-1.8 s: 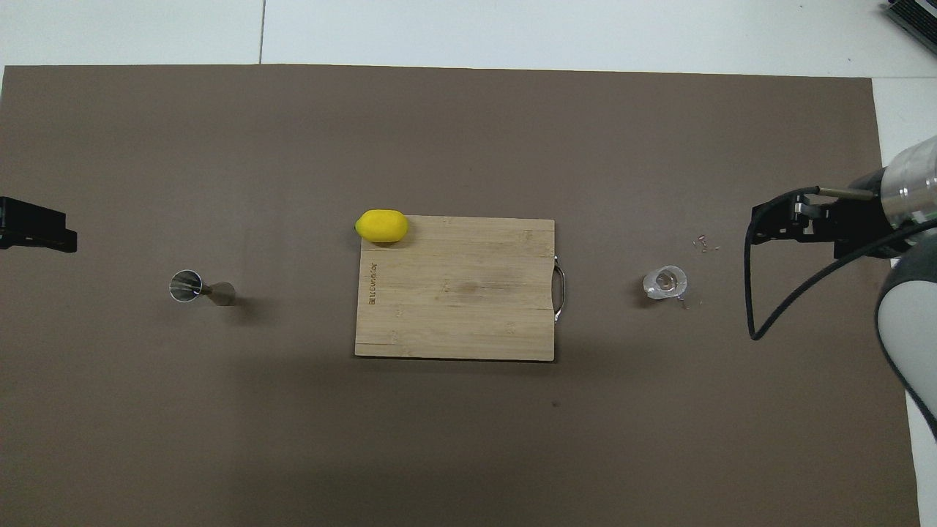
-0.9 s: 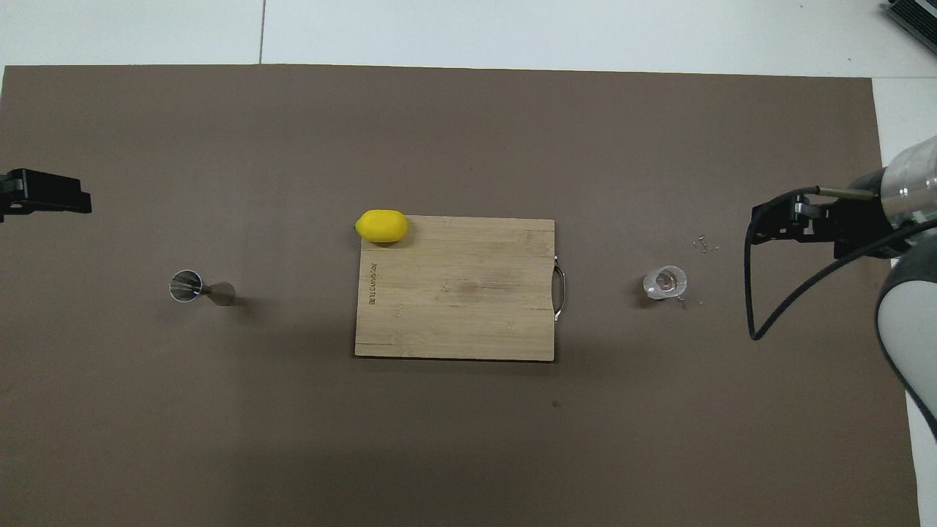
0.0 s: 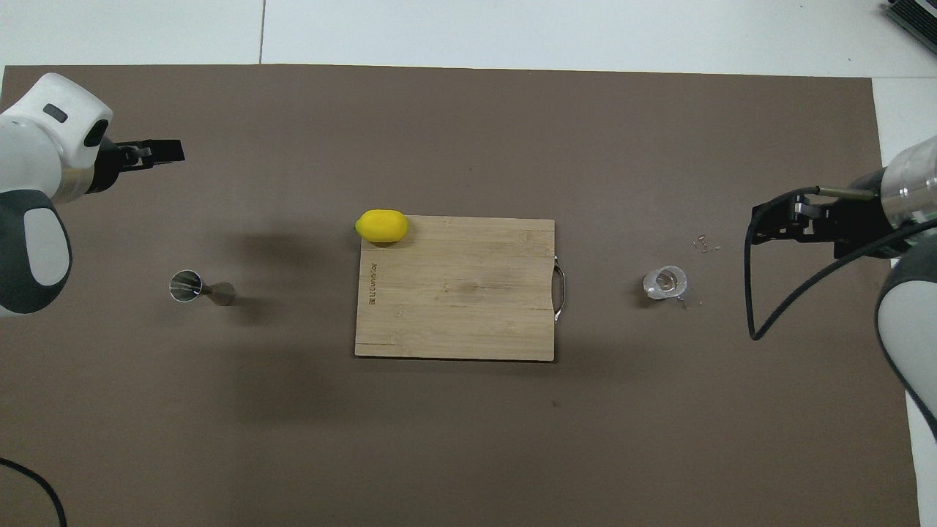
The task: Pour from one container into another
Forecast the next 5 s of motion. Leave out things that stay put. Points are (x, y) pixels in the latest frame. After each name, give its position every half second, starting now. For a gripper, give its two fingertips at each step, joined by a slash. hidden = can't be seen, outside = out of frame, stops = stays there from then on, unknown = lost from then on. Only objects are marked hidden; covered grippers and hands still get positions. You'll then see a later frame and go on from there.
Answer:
robot's left gripper: (177, 151)/(116, 161) (199, 179)/(139, 187) (236, 208)/(176, 212) (221, 206)/(177, 204) (191, 223)/(171, 209) (170, 238)/(171, 203) (164, 278)/(170, 223) (177, 313)/(182, 254) (183, 325)/(183, 268) (194, 323)/(193, 267) (201, 307)/(199, 277)

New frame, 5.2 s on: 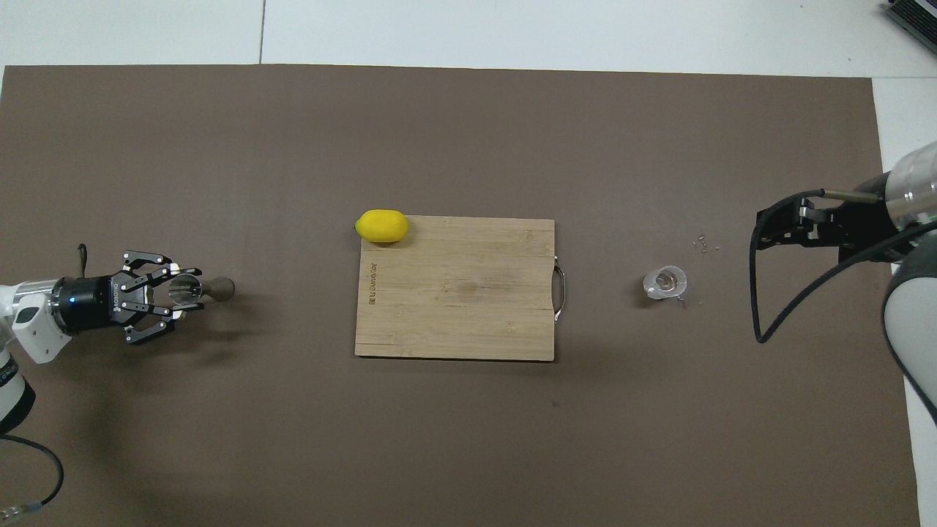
metal jigger: (201, 288) (226, 269) (323, 268) (425, 268) (501, 278) (508, 282) stops
robot's left gripper: (199, 303)/(197, 273) (231, 279)/(233, 249) (328, 278)/(334, 248) (439, 281)/(439, 251) (523, 290)/(516, 260) (528, 293)/(520, 264) (526, 295)/(516, 261) (500, 295)/(483, 243) (439, 305)/(426, 251) (341, 318)/(339, 261) (167, 328)/(178, 268)
robot's right gripper: (836, 253)/(758, 240) (837, 254)/(758, 240) (847, 264)/(773, 230) (822, 280)/(777, 217) (761, 285)/(737, 223) (719, 277)/(704, 223) (694, 298)/(681, 247) (681, 304)/(671, 254) (662, 307)/(653, 259) (655, 295)/(650, 269) (650, 281)/(647, 254)

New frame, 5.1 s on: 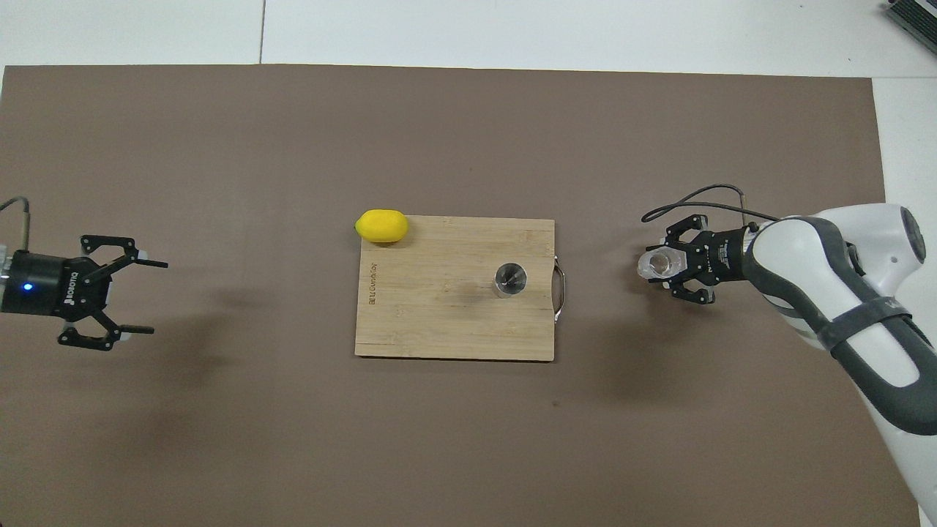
small clear glass: (660, 263) (666, 251) (669, 230) (649, 225) (585, 239) (546, 255) (538, 264) (533, 269) hidden (534, 270) (552, 266)
robot's left gripper: (152, 327)/(164, 267) (51, 299)/(70, 234) (13, 268)/(21, 195) (29, 250)/outside (56, 234)/outside (73, 231)/outside (68, 228)/outside (90, 228)/(8, 229) (79, 227)/outside (68, 226)/outside (69, 224)/outside
robot's right gripper: (649, 279)/(647, 252) (653, 265)/(652, 238) (658, 245)/(659, 216) (635, 244)/(637, 213) (569, 257)/(570, 225) (549, 271)/(545, 240) (552, 278)/(544, 247) (551, 281)/(539, 252) (552, 283)/(540, 254) (541, 289)/(532, 258) (547, 283)/(542, 252)

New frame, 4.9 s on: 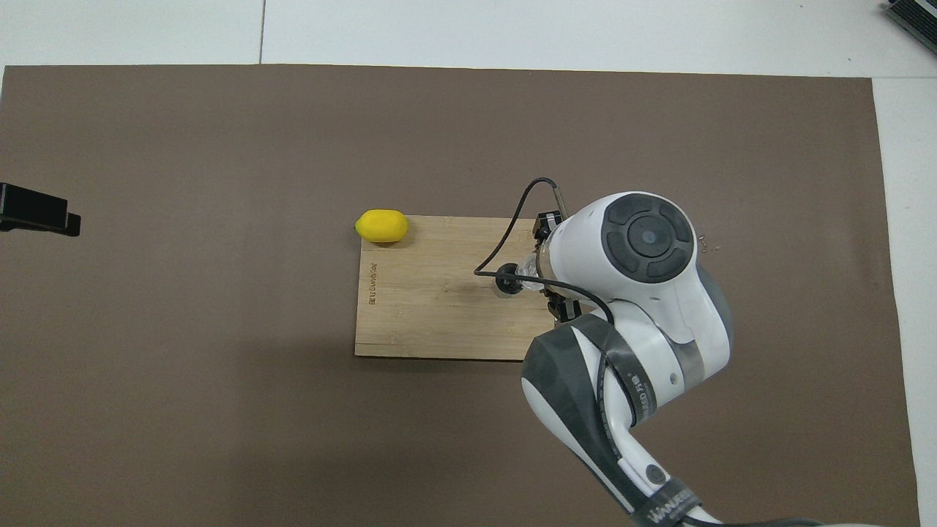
small clear glass: (537, 271) (590, 254) (640, 248) (675, 258) (688, 267) stops
robot's left gripper: (70, 225)/outside (61, 225)/outside (50, 227)/outside stops
robot's right gripper: (545, 287)/(538, 255) (567, 274)/(563, 243) (635, 263)/(633, 234) (664, 273)/(661, 246) (675, 283)/(672, 256) (692, 291)/(687, 240) (725, 292)/(705, 241) (739, 281)/(691, 253) (777, 241)/(713, 223) (817, 247)/(740, 231) (829, 268)/(749, 257)

